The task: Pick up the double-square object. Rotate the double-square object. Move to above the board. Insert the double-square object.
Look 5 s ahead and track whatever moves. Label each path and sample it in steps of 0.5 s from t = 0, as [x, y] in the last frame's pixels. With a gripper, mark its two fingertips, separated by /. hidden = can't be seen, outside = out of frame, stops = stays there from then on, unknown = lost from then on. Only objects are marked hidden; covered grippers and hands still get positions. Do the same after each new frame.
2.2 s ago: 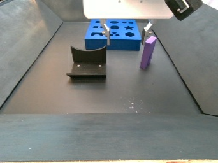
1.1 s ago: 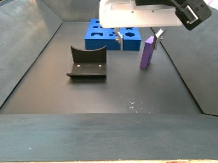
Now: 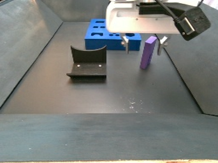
purple double-square block: [148, 53] [148, 53] [148, 53] [148, 53] [149, 53] [149, 52] [149, 52] [148, 52] [149, 42] [150, 28] [153, 12]
gripper: [129, 52]/[157, 53] [133, 53]/[160, 53] [138, 51]/[164, 52] [138, 49]/[163, 51] [138, 48]/[163, 50] [144, 49]/[155, 50] [144, 48]/[155, 49] [143, 47]/[154, 49] [143, 37]/[155, 38] [144, 20]/[158, 21] [147, 1]/[162, 2]

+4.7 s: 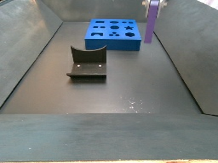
purple double-square block: [151, 22] [155, 6] [155, 6] [155, 6] [155, 6] [156, 7] [156, 11] [152, 28] [148, 42] [145, 52] [145, 54]
gripper: [145, 13]/[159, 14] outside outside/[162, 0] outside/[161, 1] outside/[160, 1] outside/[158, 1] [152, 4]/[157, 8] [148, 23]/[152, 28] [145, 37]/[148, 42] [143, 47]/[146, 53] [141, 44]/[147, 57]

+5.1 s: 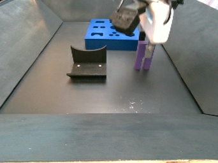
purple double-square block: [145, 54] [145, 54] [145, 54] [145, 54] [145, 54] [145, 54] [145, 54] [145, 54] [143, 42] [141, 27] [138, 13]
gripper: [141, 41]/[147, 54] [144, 28]/[152, 39] [141, 28]/[157, 39] [138, 29]/[160, 38] [136, 31]/[162, 36] [135, 33]/[162, 34] [135, 37]/[161, 37] [133, 49]/[158, 48] [137, 51]/[148, 51] [134, 32]/[145, 32] [132, 13]/[143, 13]

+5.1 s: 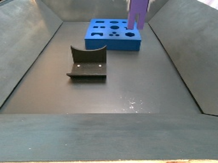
purple double-square block: [138, 10] [137, 1] [136, 1] hidden hidden hidden hidden hidden [109, 1] [105, 3] [101, 9]
gripper: [131, 9]/[143, 9] outside outside outside outside outside outside outside outside outside [97, 9]/[105, 9]

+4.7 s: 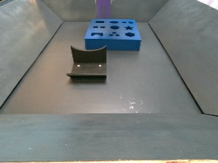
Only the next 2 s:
purple double-square block: [104, 4] [100, 12] [99, 15] [98, 17] [98, 27]
gripper: [99, 4]/[107, 4] [95, 12]/[103, 12] [95, 14]/[103, 14] [94, 16]/[102, 16] [92, 25]/[106, 25]

